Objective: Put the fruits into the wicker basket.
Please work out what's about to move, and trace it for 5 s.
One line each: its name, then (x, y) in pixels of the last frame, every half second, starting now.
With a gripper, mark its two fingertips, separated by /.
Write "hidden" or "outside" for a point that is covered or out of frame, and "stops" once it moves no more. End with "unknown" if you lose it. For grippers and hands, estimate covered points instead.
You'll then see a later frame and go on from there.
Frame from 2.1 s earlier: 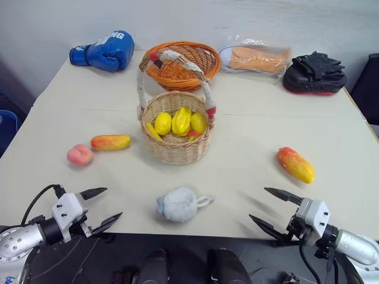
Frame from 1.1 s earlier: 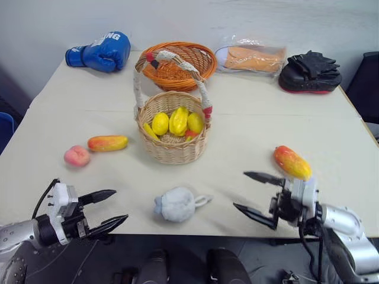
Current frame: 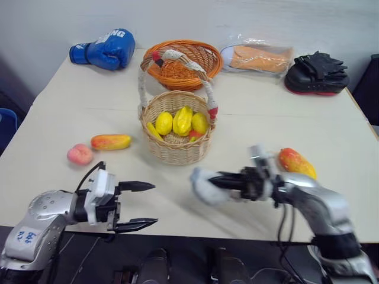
grey plush toy: (211, 188) (349, 108) (347, 140) (347, 143) (347, 143) (346, 142) (341, 140) (343, 141) (348, 144) (344, 141) (340, 139)
pink peach: (80, 154) (73, 159) (73, 159) (73, 159) (73, 159) (70, 160) (66, 161) (83, 152) (124, 131) (146, 135) (165, 138)
small red-yellow mango: (111, 142) (104, 145) (104, 145) (104, 145) (104, 145) (102, 146) (96, 148) (101, 146) (107, 145) (102, 146) (98, 147)
large red-yellow mango: (297, 165) (290, 162) (290, 162) (290, 162) (290, 162) (289, 161) (285, 159) (287, 160) (291, 162) (287, 160) (284, 159)
wicker basket with handle: (178, 118) (170, 118) (170, 118) (170, 118) (170, 118) (168, 119) (162, 119) (166, 118) (172, 118) (167, 118) (164, 118)
left gripper: (156, 186)/(159, 220) (182, 173)/(183, 206) (179, 167)/(183, 199) (144, 170)/(155, 197) (68, 182)/(90, 198) (37, 160)/(63, 168) (68, 154)/(85, 162) (80, 154)/(92, 163) (121, 131)/(133, 145) (84, 132)/(102, 147) (28, 149)/(54, 159)
right gripper: (214, 173)/(208, 180) (354, 96)/(351, 98) (352, 122)/(344, 128) (332, 121)/(313, 139) (228, 180)/(222, 216) (208, 164)/(199, 203) (204, 153)/(194, 189) (214, 156)/(203, 190) (232, 150)/(217, 180) (226, 149)/(210, 180) (217, 150)/(203, 183)

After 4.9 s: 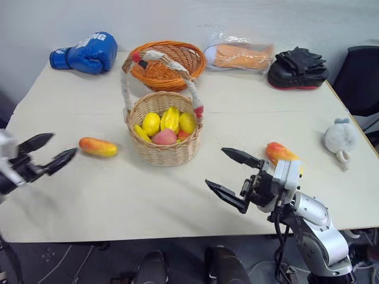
grey plush toy: (340, 139) (340, 139) (340, 139) (340, 139) (340, 139) (340, 139) (340, 139) (340, 139) (340, 139) (340, 139) (334, 133)
small red-yellow mango: (98, 147) (97, 148) (95, 150) (92, 151) (91, 139) (161, 115) (152, 131) (149, 135) (149, 135) (146, 135) (142, 136)
large red-yellow mango: (284, 159) (284, 159) (284, 159) (284, 159) (284, 159) (284, 159) (284, 159) (284, 159) (285, 154) (281, 153) (199, 136)
wicker basket with handle: (164, 118) (163, 119) (162, 119) (160, 119) (166, 118) (166, 118) (166, 118) (162, 120) (162, 120) (162, 120) (154, 121)
left gripper: (54, 134)/(78, 149) (55, 148)/(74, 161) (88, 147)/(98, 163) (113, 148)/(115, 163) (115, 131)/(118, 146) (179, 97)/(188, 115) (136, 122)/(143, 152) (136, 157)/(142, 189) (153, 150)/(162, 180) (155, 150)/(163, 181) (125, 152)/(139, 178)
right gripper: (221, 149)/(205, 180) (219, 152)/(205, 183) (222, 154)/(207, 182) (226, 156)/(209, 182) (232, 148)/(215, 175) (234, 143)/(216, 169) (289, 165)/(266, 190) (320, 178)/(295, 196) (293, 149)/(280, 163) (282, 149)/(271, 162) (203, 129)/(192, 148)

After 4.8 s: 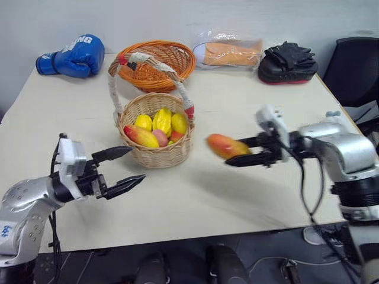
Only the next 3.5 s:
pink peach: (158, 139) (158, 139) (158, 139) (158, 139) (179, 128) (216, 110) (274, 114) (278, 118)
small red-yellow mango: (142, 136) (142, 136) (142, 136) (142, 136) (164, 122) (200, 98) (265, 100) (271, 105)
large red-yellow mango: (229, 148) (154, 118) (161, 118) (168, 118) (196, 111) (237, 99) (301, 111) (306, 116)
wicker basket with handle: (154, 121) (154, 121) (154, 121) (154, 121) (182, 108) (228, 88) (290, 101) (295, 107)
left gripper: (133, 148)/(146, 175) (112, 159)/(127, 182) (116, 152)/(130, 175) (121, 145)/(132, 168) (129, 142)/(140, 165) (139, 139)/(150, 162) (147, 138)/(156, 161) (132, 150)/(143, 173)
right gripper: (233, 141)/(225, 162) (157, 111)/(142, 128) (173, 104)/(160, 126) (188, 98)/(178, 125) (211, 96)/(203, 114) (258, 88)/(251, 91) (311, 100)/(304, 103) (337, 124)/(315, 142)

